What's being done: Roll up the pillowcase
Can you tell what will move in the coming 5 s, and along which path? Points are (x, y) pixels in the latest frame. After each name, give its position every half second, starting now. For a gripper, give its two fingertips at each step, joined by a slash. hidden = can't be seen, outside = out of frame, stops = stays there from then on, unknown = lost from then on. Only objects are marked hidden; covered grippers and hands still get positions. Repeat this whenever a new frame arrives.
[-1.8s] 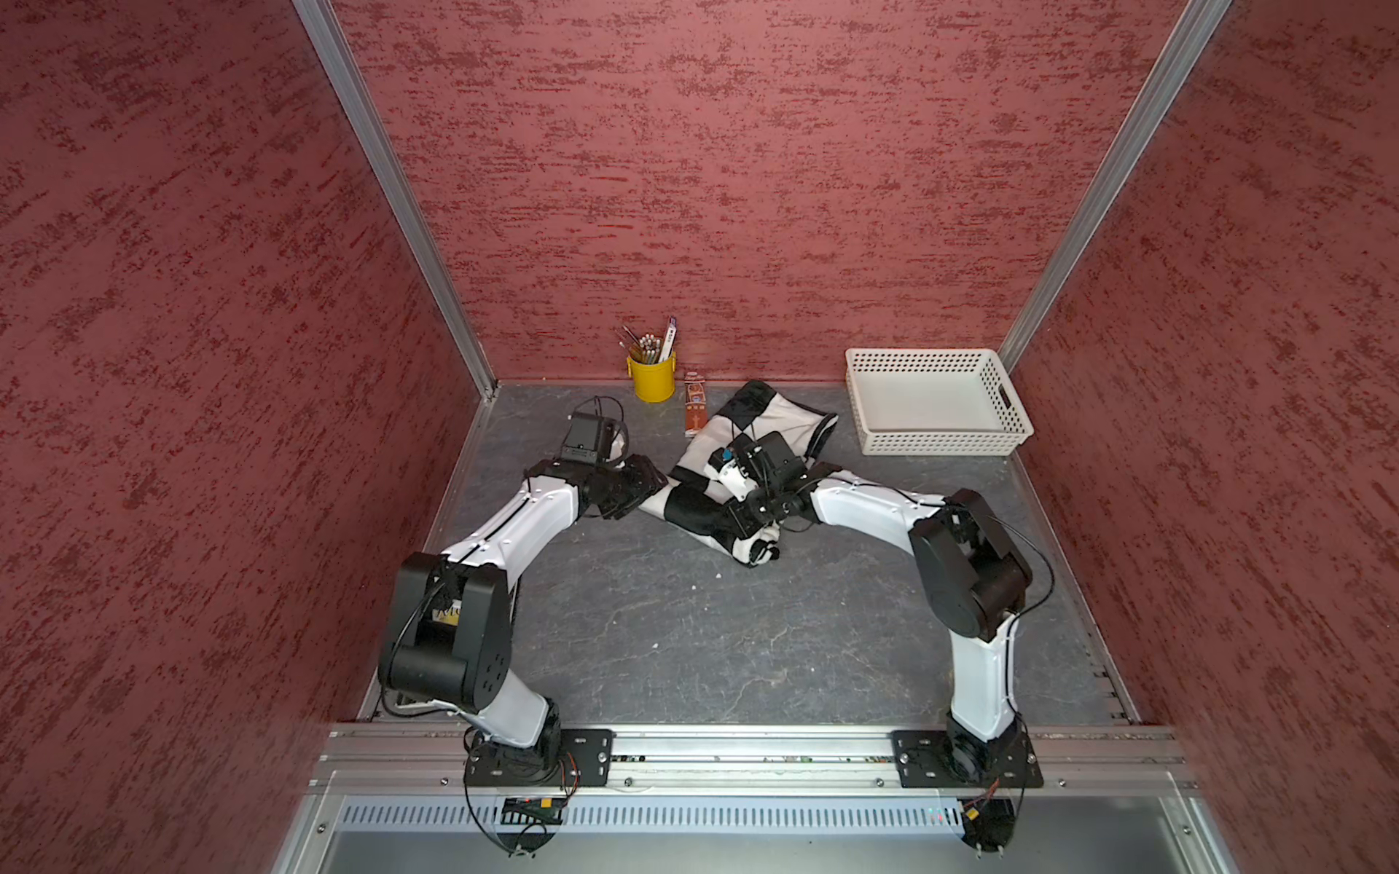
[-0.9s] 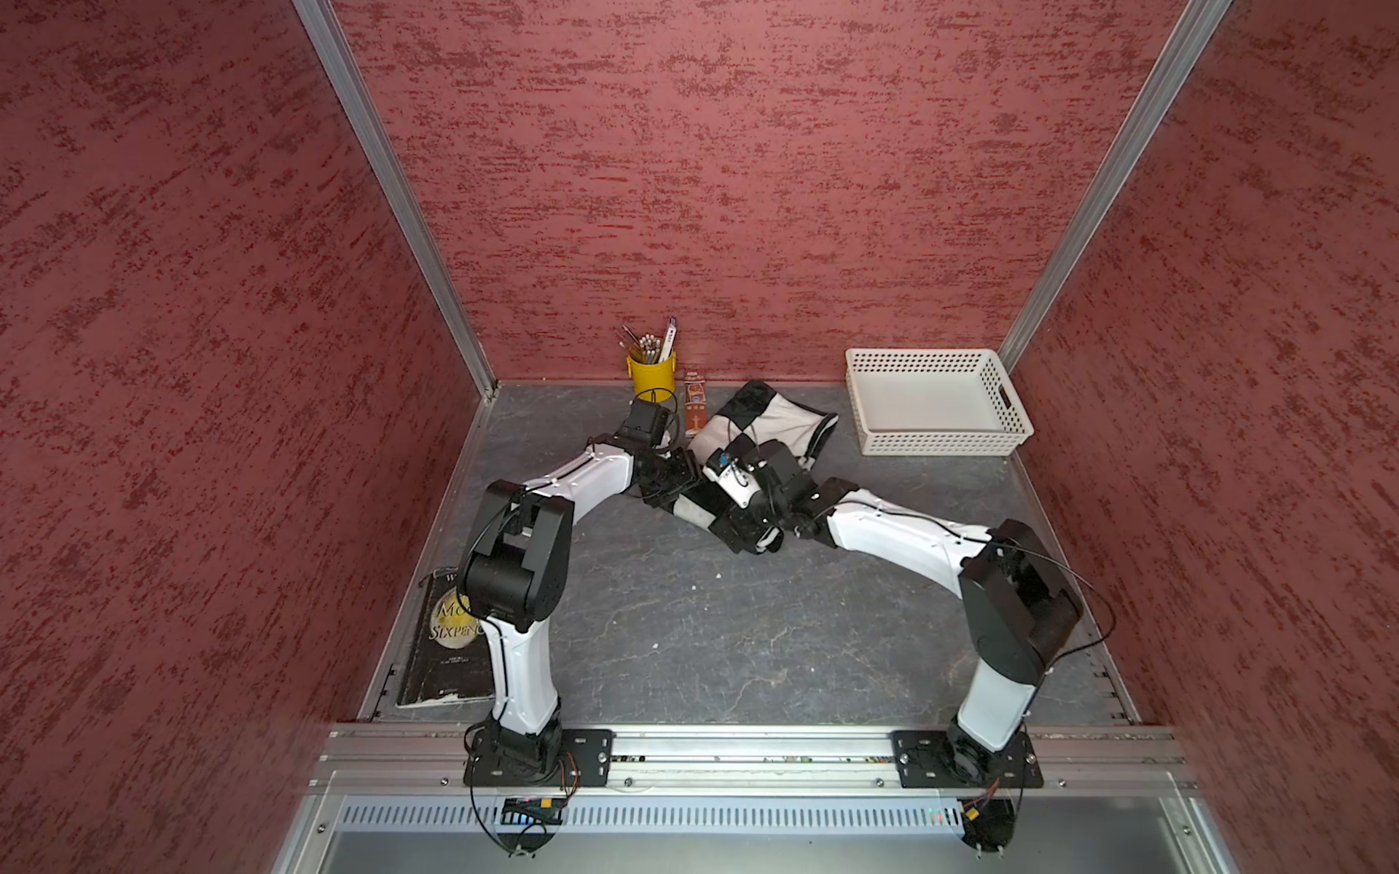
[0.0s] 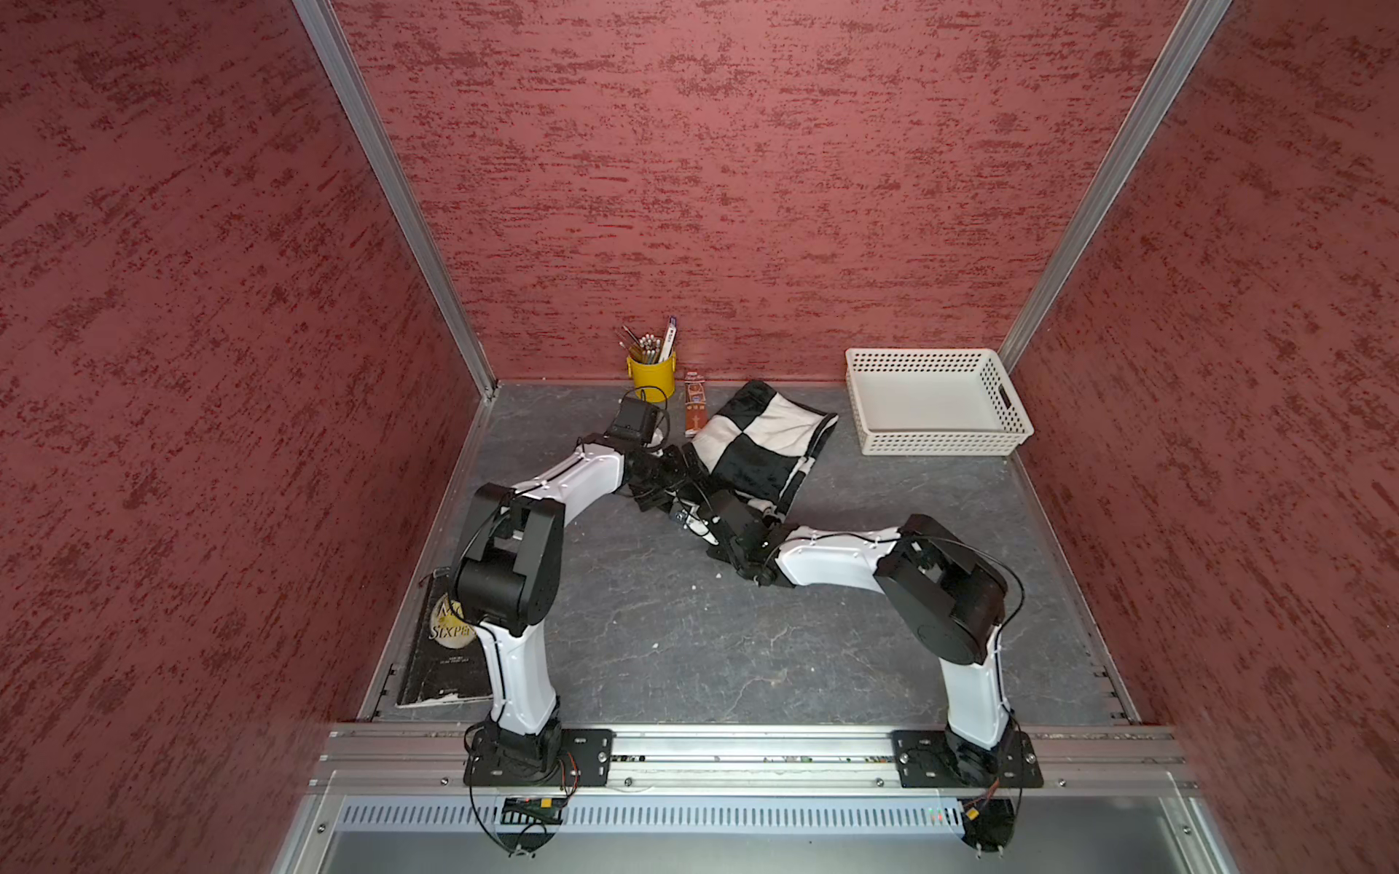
black and white checkered pillowcase: (756, 457) (735, 484) (728, 494) (736, 491) (742, 488) (743, 486) (739, 492) (746, 491) (752, 489) stops
robot's left gripper: (668, 496)/(706, 471) (602, 488)/(640, 457) (615, 518)/(653, 493) (669, 506)/(695, 494) (673, 509)/(698, 496) (673, 509)/(698, 496) (644, 478)/(669, 461) (678, 497)/(705, 483) (695, 491)/(722, 478) stops
robot's right gripper: (724, 520)/(726, 514) (708, 543)/(711, 540) (710, 531)/(712, 530) (716, 517)/(729, 520) (698, 549)/(729, 507) (721, 557)/(733, 520) (720, 547)/(725, 541) (735, 527)/(739, 525) (737, 511)/(760, 513) (725, 541)/(758, 499) (741, 526)/(746, 518)

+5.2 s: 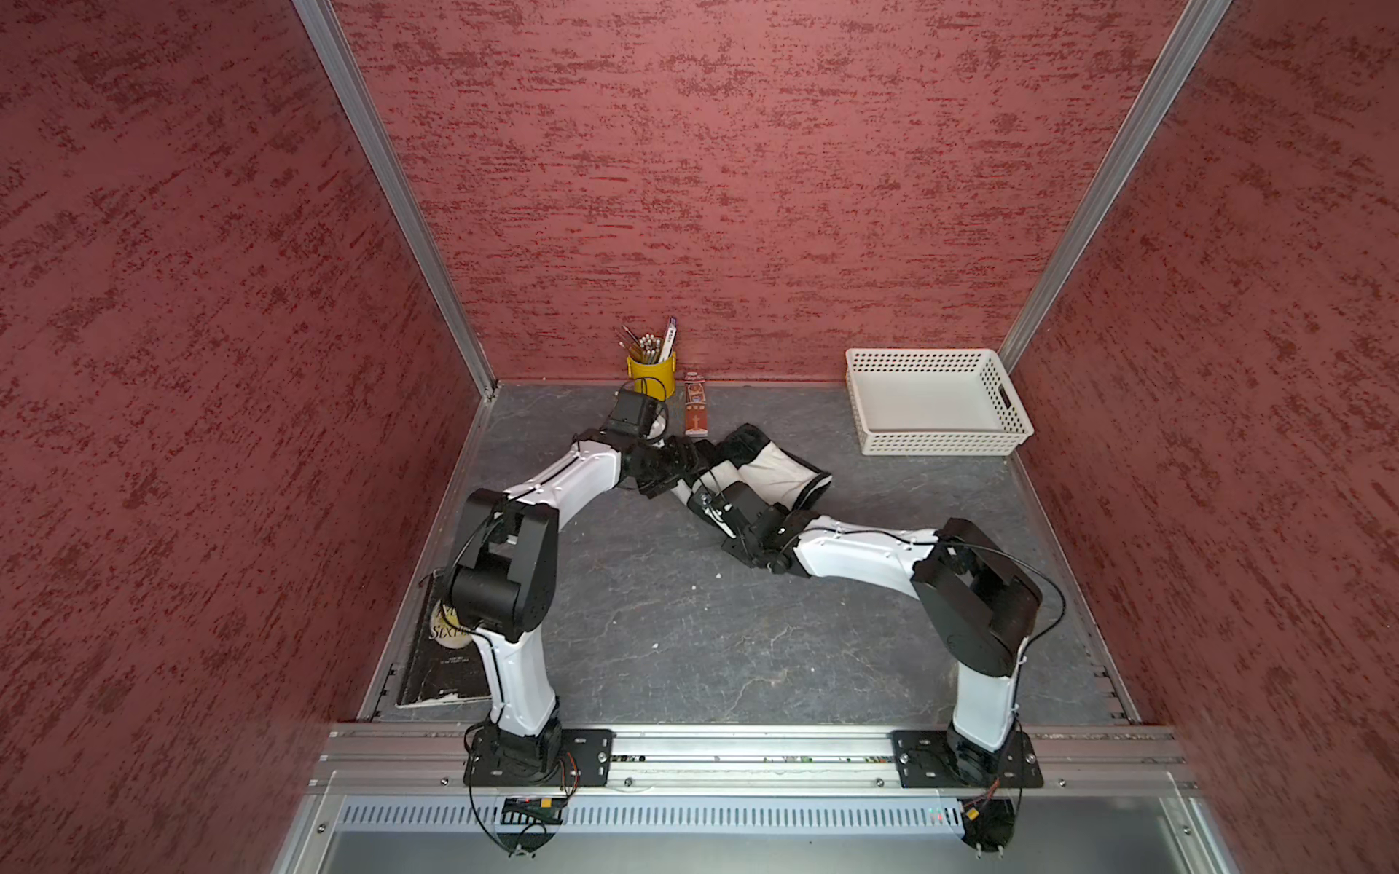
black and white checkered pillowcase: (756, 485) (756, 476) (761, 472) (761, 471) (763, 468) (755, 468) (748, 463) (738, 473) (717, 494) stops
robot's left gripper: (677, 482)/(705, 464) (658, 472)/(687, 452) (706, 481)/(735, 465) (715, 482)/(740, 465) (714, 481)/(740, 464) (698, 485)/(726, 465) (676, 480)/(705, 455) (680, 491)/(709, 465) (681, 504)/(708, 479) (681, 504)/(709, 479) (668, 499)/(701, 469)
robot's right gripper: (741, 527)/(746, 519) (753, 501)/(760, 498) (743, 493)/(754, 492) (743, 517)/(778, 488) (743, 522)/(770, 481) (746, 510)/(756, 498) (763, 493)/(772, 491) (753, 495)/(757, 498) (726, 518)/(749, 525) (730, 506)/(772, 480) (723, 527)/(735, 515)

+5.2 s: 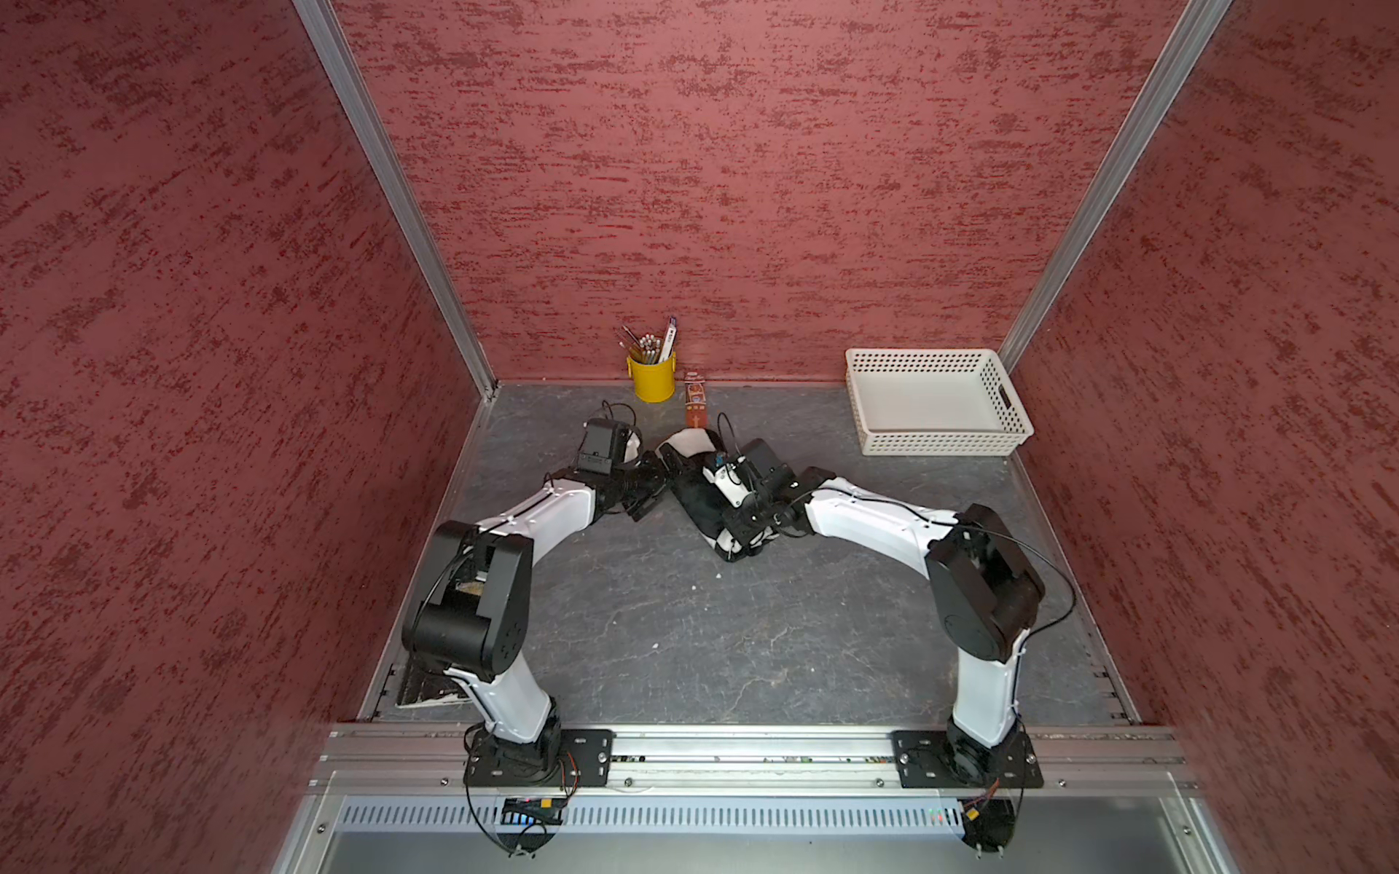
black and white checkered pillowcase: (717, 492) (729, 483) (741, 476) (747, 474) (723, 460) (665, 437) (618, 432) (651, 436) (737, 407) (776, 402) (775, 429)
white plastic basket: (938, 402) (938, 402) (938, 402) (938, 402) (938, 402) (923, 406) (842, 428) (777, 447) stops
robot's left gripper: (663, 497)/(694, 466) (696, 501)/(720, 469) (725, 489)/(747, 460) (740, 479)/(746, 469) (717, 464)/(721, 454) (662, 438)/(664, 428) (599, 435)/(600, 426) (644, 442)/(647, 433) (740, 409)/(745, 401) (779, 393)/(782, 385) (769, 435)/(773, 424)
robot's right gripper: (729, 521)/(735, 515) (749, 502)/(755, 501) (757, 498)/(762, 499) (757, 496)/(774, 497) (817, 408)/(867, 407) (818, 424)/(863, 425) (712, 440)/(755, 445) (711, 415)/(755, 421) (822, 404)/(873, 412) (844, 422)/(897, 430) (844, 426)/(896, 434)

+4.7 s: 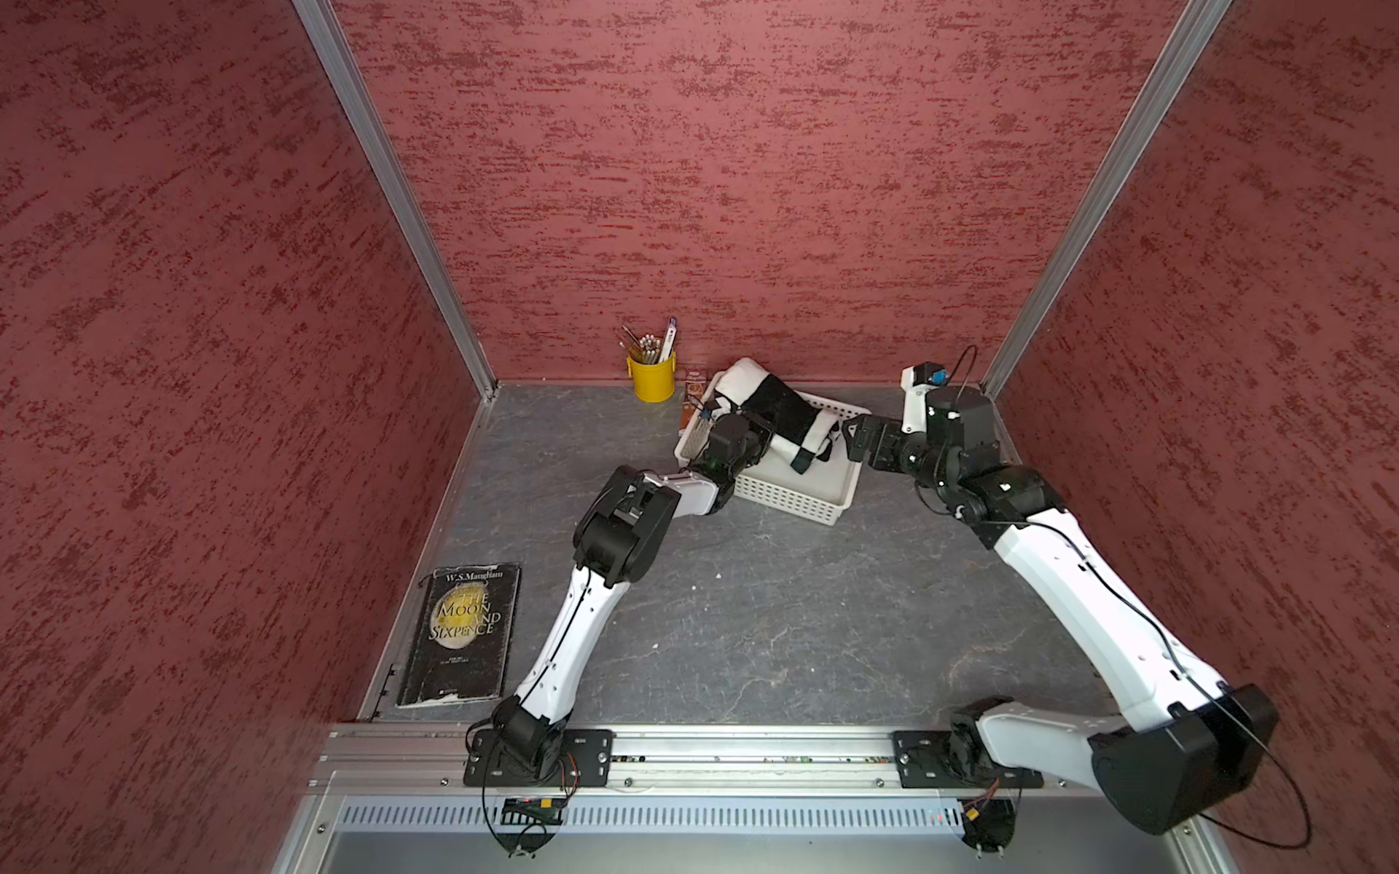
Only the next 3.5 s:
black and white checkered pillowcase: (776, 415) (774, 438) (776, 444) (776, 447) (774, 444) stops
robot's left gripper: (775, 417)/(778, 409) (766, 439)/(771, 427) (760, 466)/(772, 424) (762, 466)/(780, 421) (671, 461)/(717, 432) (511, 520)/(565, 500) (528, 494)/(580, 482) (546, 490)/(596, 485)
robot's right gripper: (844, 425)/(897, 433) (843, 427)/(896, 435) (845, 427)/(898, 434) (849, 427)/(904, 432) (867, 456)/(924, 459) (890, 477)/(946, 480) (886, 485)/(940, 486) (884, 489)/(936, 487)

